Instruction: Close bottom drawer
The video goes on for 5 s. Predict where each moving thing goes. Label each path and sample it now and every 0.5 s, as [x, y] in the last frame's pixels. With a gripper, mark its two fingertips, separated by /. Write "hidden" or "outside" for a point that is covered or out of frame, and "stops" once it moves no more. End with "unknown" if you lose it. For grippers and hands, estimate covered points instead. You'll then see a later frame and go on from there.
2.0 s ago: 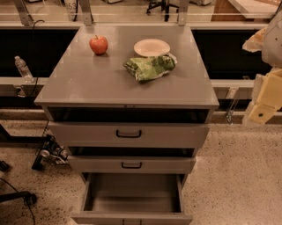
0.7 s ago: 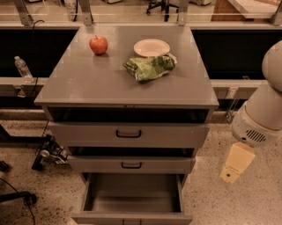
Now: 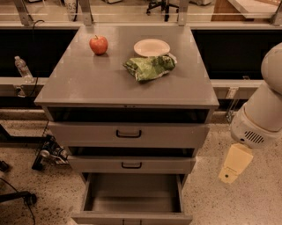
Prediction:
robot gripper with yellow fingers: [223, 186]/[219, 177] [203, 196]/[199, 187] [176, 214]/[174, 206] [164, 222]/[162, 216] [160, 223]/[159, 220] [160, 223]/[159, 221] [160, 223]/[158, 223] [164, 223]/[161, 223] stops

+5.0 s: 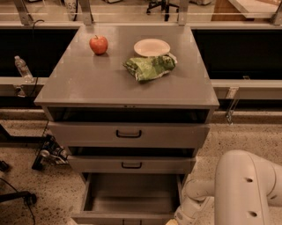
grey drawer with black handle: [133, 200] [133, 200] [133, 200] [133, 200] [133, 199] [133, 197] [133, 191] [133, 188] [133, 186] [133, 183] [133, 181]
robot gripper with yellow fingers: [163, 223]/[161, 223] [164, 223]/[161, 223] [164, 223]/[162, 223] [164, 223]/[161, 223] [163, 223]/[161, 223] [163, 223]/[160, 223] [160, 221]/[158, 216] [158, 217]/[157, 212] [157, 213]/[156, 208] [155, 209]/[155, 204] [154, 205]/[154, 201]

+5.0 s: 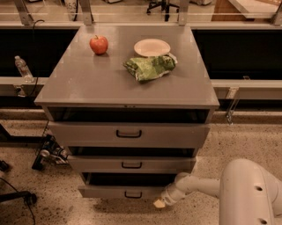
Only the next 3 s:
robot gripper with yellow fingers: [154, 205]/[154, 201] [153, 199]/[154, 195] [152, 197]/[154, 192] [152, 196]/[153, 192] [152, 195]/[154, 191] [153, 194]/[154, 189] [153, 192]/[155, 188]

